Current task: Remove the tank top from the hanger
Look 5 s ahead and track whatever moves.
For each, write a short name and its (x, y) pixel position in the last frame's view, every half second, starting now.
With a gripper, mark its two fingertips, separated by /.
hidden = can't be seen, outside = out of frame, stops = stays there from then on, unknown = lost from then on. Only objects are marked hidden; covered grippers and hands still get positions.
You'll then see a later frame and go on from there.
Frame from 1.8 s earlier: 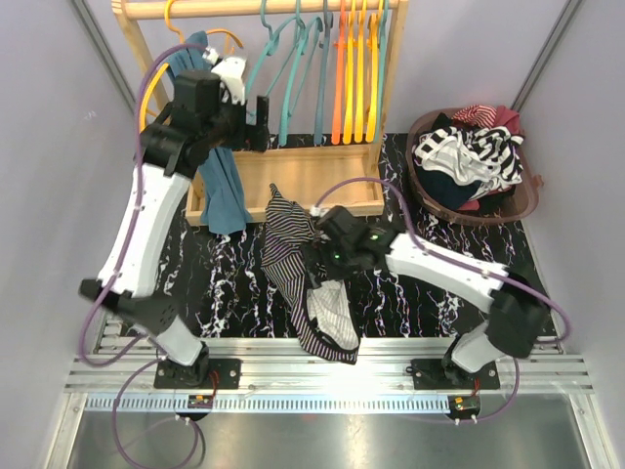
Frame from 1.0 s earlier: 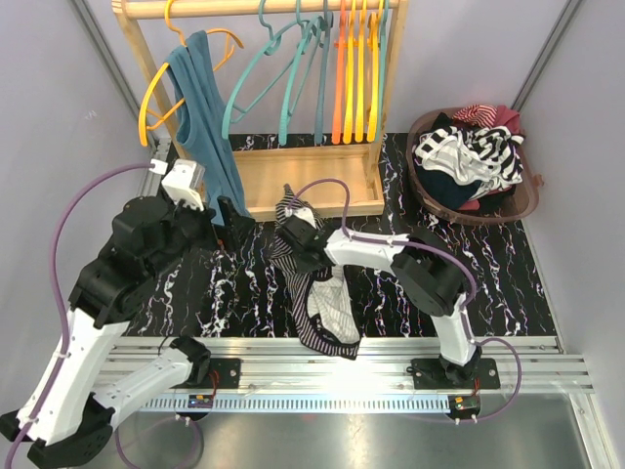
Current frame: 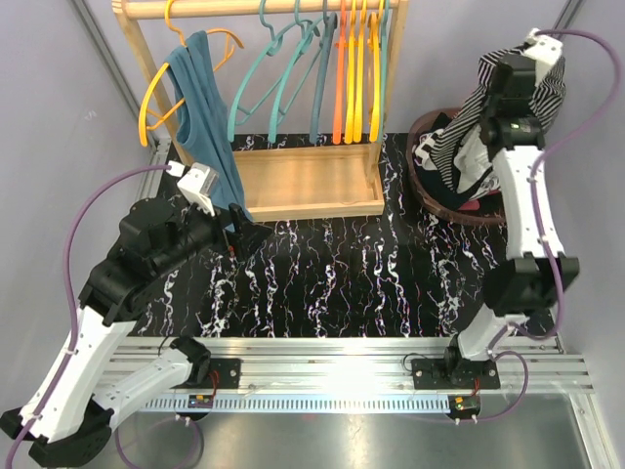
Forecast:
black-and-white striped tank top: (490, 123) (478, 155) (473, 159) (476, 158) stops
blue tank top: (209, 136) (209, 136) (209, 136) (209, 136) (209, 136) (210, 136) (210, 137) (208, 136) (205, 128) (214, 152) (242, 199)
orange-yellow plastic hanger: (186, 73) (186, 73) (186, 73) (186, 73) (186, 73) (186, 75) (186, 77) (184, 72) (178, 66) (189, 98) (228, 175)
robot's left gripper: (240, 215)/(271, 228) (229, 215)/(262, 225) (172, 179)/(216, 179) (134, 133)/(181, 128) (124, 119)/(171, 119) (162, 116)/(173, 117) (170, 116)/(173, 116) (168, 102)/(172, 102) (166, 94)/(170, 94) (171, 125)/(175, 125) (178, 235)/(181, 236)
robot's right gripper: (506, 96)/(506, 96) (469, 155)/(469, 155) (463, 140)/(491, 157) (420, 156)/(446, 171) (393, 203)/(417, 215) (390, 202)/(414, 213) (389, 205)/(413, 215) (389, 210)/(413, 219) (387, 209)/(411, 220) (386, 209)/(410, 219) (359, 232)/(379, 232)

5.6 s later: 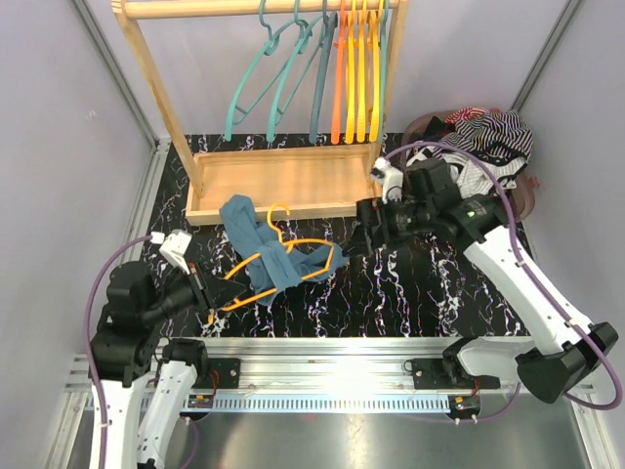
blue tank top: (275, 254) (292, 273) (292, 273) (294, 279) (296, 286) (298, 294) stops
orange-yellow plastic hanger: (275, 267) (284, 267) (283, 269) (318, 256) (358, 242) (399, 227) (337, 269) (327, 257) (310, 244) (220, 222) (172, 118)
robot's left gripper: (242, 284)/(244, 285) (249, 284)/(250, 284) (249, 287)/(250, 288) (253, 291)/(255, 292) (241, 279)/(259, 290) (248, 260)/(267, 272) (282, 282)/(288, 310) (278, 283)/(288, 303) (264, 285)/(266, 287) (201, 273)/(204, 273) (175, 161)/(179, 161)
robot's right gripper: (345, 252)/(368, 244) (321, 273)/(351, 270) (310, 232)/(324, 254) (306, 229)/(306, 229) (342, 217)/(342, 217) (399, 194)/(399, 194) (362, 233)/(362, 233) (350, 222)/(350, 222) (353, 195)/(347, 225) (394, 185)/(396, 213) (354, 216)/(377, 231)

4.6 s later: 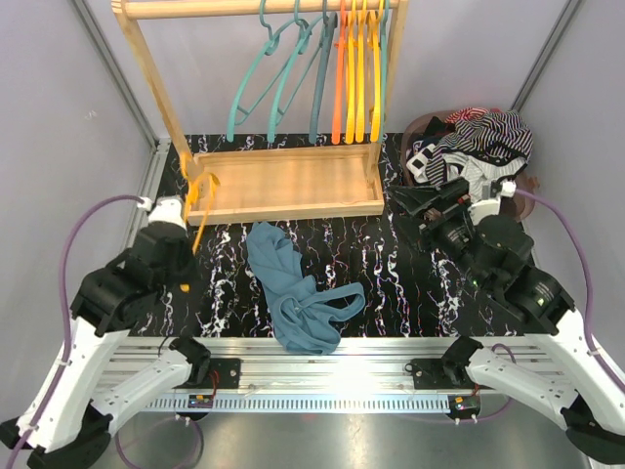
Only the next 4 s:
black-and-white striped tank top: (479, 156) (479, 156) (479, 156) (479, 156) (479, 156) (479, 156) (478, 159) (475, 166) (473, 168)
blue tank top: (298, 294) (298, 294) (298, 294) (309, 286) (357, 251) (405, 216) (444, 176) (462, 135) (455, 136)
orange-yellow plastic hanger: (194, 216) (178, 99) (198, 60) (213, 66) stops
robot's left gripper: (191, 260)/(195, 260) (179, 144)/(183, 145) (190, 102)/(193, 103) (184, 124)/(223, 127) (153, 196)/(195, 191) (192, 221)/(227, 220) (230, 224)/(259, 227) (237, 230)/(265, 232) (238, 241)/(266, 240)
robot's right gripper: (388, 188)/(395, 215) (349, 228)/(374, 240) (334, 274)/(363, 275) (308, 292)/(338, 283) (285, 314)/(312, 297) (358, 275)/(359, 275) (483, 102)/(483, 103) (457, 155)/(457, 155) (450, 126)/(473, 146)

